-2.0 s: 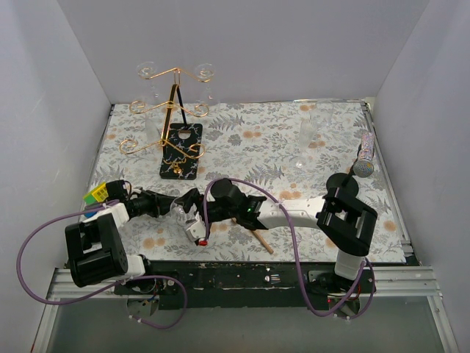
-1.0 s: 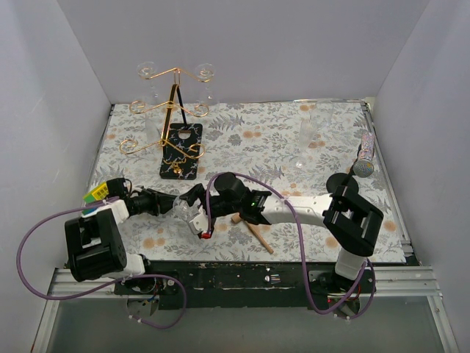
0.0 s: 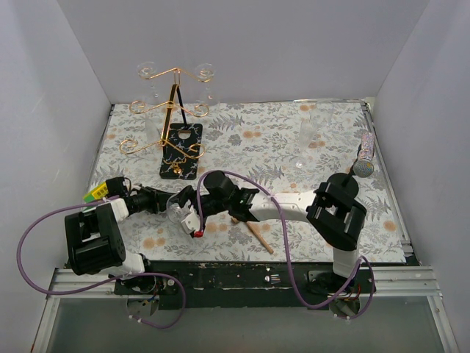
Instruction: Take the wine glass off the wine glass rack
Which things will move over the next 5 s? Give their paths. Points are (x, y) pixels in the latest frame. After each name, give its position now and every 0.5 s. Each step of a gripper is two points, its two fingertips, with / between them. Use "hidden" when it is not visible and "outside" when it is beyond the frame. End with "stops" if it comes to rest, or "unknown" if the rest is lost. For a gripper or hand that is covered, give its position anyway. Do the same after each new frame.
clear round wine glass: (175, 209) (178, 199) (194, 192) (230, 162) (263, 149) (264, 137) (273, 124) (277, 120) stops
robot's left gripper: (180, 198)/(180, 195) (181, 202)/(180, 190) (178, 205)/(176, 184) (172, 203)/(170, 182) (159, 201)/(157, 180) (152, 194)/(151, 174) (145, 195)/(144, 174) stops
robot's right gripper: (181, 219)/(170, 200) (181, 216)/(171, 197) (196, 208)/(189, 188) (225, 172)/(228, 152) (257, 150)/(267, 136) (258, 137)/(270, 126) (268, 120)/(282, 111) (270, 118)/(285, 110) (269, 118)/(285, 110) (269, 110)/(285, 100) (266, 104)/(281, 93)

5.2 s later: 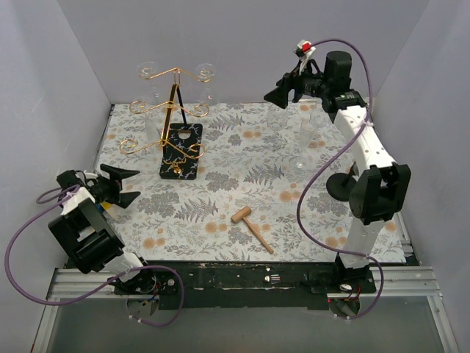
robot's left gripper: (139, 192)/(138, 171) (130, 182)/(133, 163) (130, 182)/(133, 163) (130, 181)/(133, 162) (121, 166)/(125, 149) (104, 110)/(122, 109) (123, 121)/(131, 126) (140, 118)/(146, 124) (147, 114)/(151, 119) (150, 114)/(153, 117) (151, 115)/(152, 117)
robot's right gripper: (264, 96)/(276, 84) (269, 111)/(265, 84) (264, 103)/(263, 97) (264, 110)/(260, 82) (260, 95)/(267, 69) (251, 102)/(261, 81) (261, 117)/(272, 97) (269, 126)/(281, 105) stops

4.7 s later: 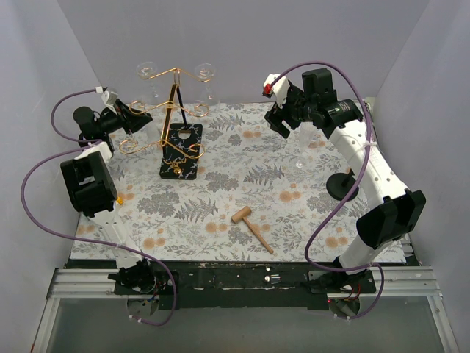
clear champagne flute: (148, 125) (148, 125) (145, 125) (142, 128) (139, 129) (138, 131) (136, 132) (138, 132) (143, 130) (149, 127) (153, 125)
robot's left gripper: (150, 115)/(152, 117) (150, 113)/(151, 115) (147, 113)/(149, 115) (148, 118)/(149, 120) (141, 113)/(143, 114) (139, 116)/(141, 117) (135, 117)/(136, 118) (138, 120)/(139, 122) (146, 120)/(148, 121) (149, 115)/(151, 116) (150, 114)/(151, 115)
robot's right gripper: (271, 127)/(282, 107) (270, 127)/(281, 107) (269, 130)/(280, 111) (268, 133)/(279, 113) (266, 137)/(275, 115) (265, 140)/(273, 119) (261, 140)/(269, 119) (259, 140)/(267, 119) (257, 142)/(265, 121) stops

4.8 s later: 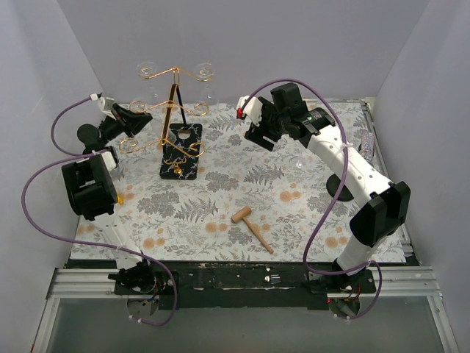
clear champagne flute: (153, 126) (153, 123) (153, 121) (148, 116) (138, 111) (123, 105) (115, 85) (127, 67) (162, 82) (185, 82) (186, 82)
robot's left gripper: (150, 114)/(151, 116) (148, 112)/(150, 113) (153, 112)/(154, 113) (148, 102)/(149, 103) (137, 101)/(139, 101) (124, 106)/(126, 106) (105, 76)/(108, 77) (127, 56)/(129, 56) (150, 66)/(150, 64) (176, 67)/(176, 65) (179, 68)/(179, 65)
robot's right gripper: (256, 142)/(263, 121) (256, 144)/(263, 123) (255, 148)/(263, 128) (256, 150)/(264, 129) (256, 150)/(264, 129) (252, 144)/(260, 123) (240, 136)/(248, 115) (231, 115)/(241, 89) (213, 125)/(219, 103) (201, 115)/(207, 100) (203, 101)/(208, 90)

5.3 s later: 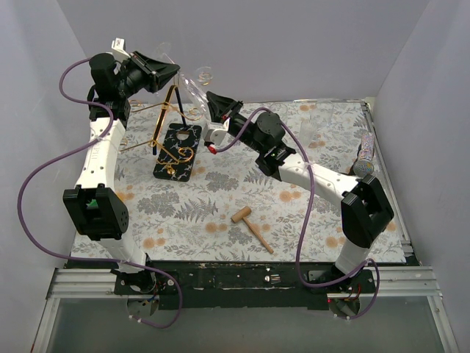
clear champagne flute: (186, 83) (199, 77) (273, 47) (339, 84) (349, 131) (334, 145) (328, 148) stops
robot's left gripper: (179, 68)/(179, 66) (175, 75)/(180, 55) (170, 61)/(179, 51) (173, 59)/(182, 55) (173, 61)/(183, 58) (174, 66)/(185, 63) (173, 67)/(185, 64) (170, 59)/(183, 58) (158, 66)/(179, 71) (152, 82)/(175, 95) (148, 82)/(173, 93)
robot's right gripper: (206, 95)/(206, 94) (211, 87)/(211, 87) (291, 57)/(291, 57) (360, 77)/(360, 77) (361, 126)/(361, 126) (341, 137)/(341, 137) (333, 138)/(340, 132) (331, 123)/(349, 108) (288, 100)/(301, 81) (243, 100)/(249, 86) (214, 104)/(219, 94)

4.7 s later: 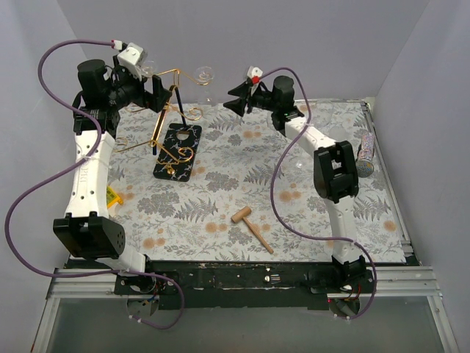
robot's left gripper: (147, 79)/(172, 92) (149, 84)/(173, 95) (151, 87)/(175, 97) (152, 90)/(175, 99) (153, 90)/(176, 99) (153, 91)/(176, 99) (155, 91)/(178, 99) stops
robot's right gripper: (224, 103)/(229, 92) (209, 95)/(216, 85) (202, 94)/(209, 87) (202, 91)/(207, 86) (203, 90)/(205, 88) (203, 89)/(205, 87) (202, 84)/(204, 82) (202, 83)/(204, 81) (205, 83)/(206, 81) (201, 86)/(202, 84) (199, 86)/(201, 84)

